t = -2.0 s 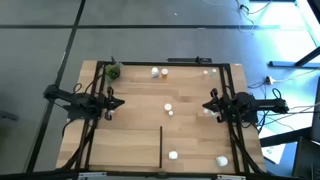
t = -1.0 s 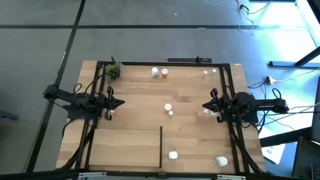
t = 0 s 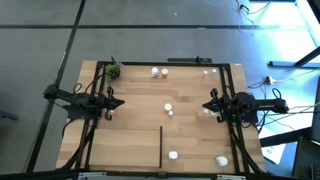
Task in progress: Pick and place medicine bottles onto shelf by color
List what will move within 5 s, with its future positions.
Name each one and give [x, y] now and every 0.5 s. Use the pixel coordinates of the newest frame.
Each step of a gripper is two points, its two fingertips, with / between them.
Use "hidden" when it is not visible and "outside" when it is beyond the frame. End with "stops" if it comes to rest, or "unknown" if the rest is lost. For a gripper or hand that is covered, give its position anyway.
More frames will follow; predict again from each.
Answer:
robot's left gripper: [125, 102]/[125, 102] [122, 99]/[122, 99] [121, 91]/[121, 92] [120, 93]/[120, 93] [113, 99]/[114, 99] [113, 97]/[114, 97] [112, 98]/[112, 98] [114, 99]/[114, 99] stops
robot's right gripper: [202, 106]/[202, 106] [202, 106]/[202, 106] [203, 106]/[203, 106] [202, 101]/[202, 101] [194, 93]/[194, 93] [193, 90]/[193, 90] [193, 91]/[193, 91] [190, 92]/[190, 92] [188, 92]/[188, 92] [188, 92]/[188, 91] [188, 91]/[189, 87]

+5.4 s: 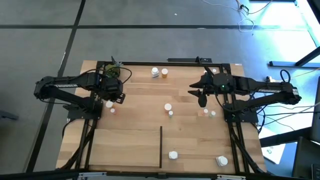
robot's left gripper: [113, 98]/[116, 99] [113, 98]/[116, 99] [113, 98]/[116, 99] [114, 99]/[116, 100] [118, 99]/[120, 100] [116, 100]/[118, 101] [113, 97]/[119, 102] [109, 98]/[116, 104] [107, 99]/[116, 104] [108, 100]/[116, 106] [107, 101]/[114, 107]

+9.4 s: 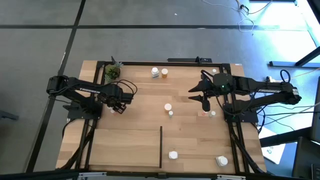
robot's left gripper: [108, 104]/[114, 107] [109, 103]/[115, 107] [112, 101]/[117, 104] [115, 99]/[120, 103] [120, 100]/[123, 105] [121, 108]/[123, 115] [116, 120]/[116, 127] [108, 134]/[108, 141] [101, 140]/[102, 147] [99, 134]/[101, 141] [100, 140]/[101, 147]
robot's right gripper: [188, 98]/[188, 92] [188, 98]/[188, 92] [188, 98]/[188, 92] [188, 98]/[188, 92] [188, 98]/[188, 92] [188, 98]/[188, 92] [188, 98]/[188, 92] [188, 98]/[188, 92] [188, 98]/[188, 92] [188, 98]/[188, 92] [191, 107]/[189, 101]

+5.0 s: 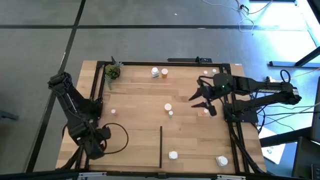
robot's left gripper: [100, 140]/[101, 147] [100, 143]/[101, 151] [102, 148]/[102, 156] [98, 149]/[99, 156] [98, 146]/[100, 153] stops
robot's right gripper: [191, 107]/[189, 101] [193, 111]/[190, 106] stops

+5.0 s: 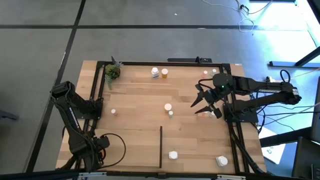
robot's left gripper: [96, 147]/[98, 154] [96, 147]/[98, 154] [95, 147]/[97, 154] [96, 146]/[97, 155] [96, 145]/[98, 156] [96, 143]/[98, 155] [100, 133]/[101, 146] [111, 121]/[112, 133] [116, 109]/[120, 120] [113, 91]/[121, 100] [109, 84]/[117, 93]

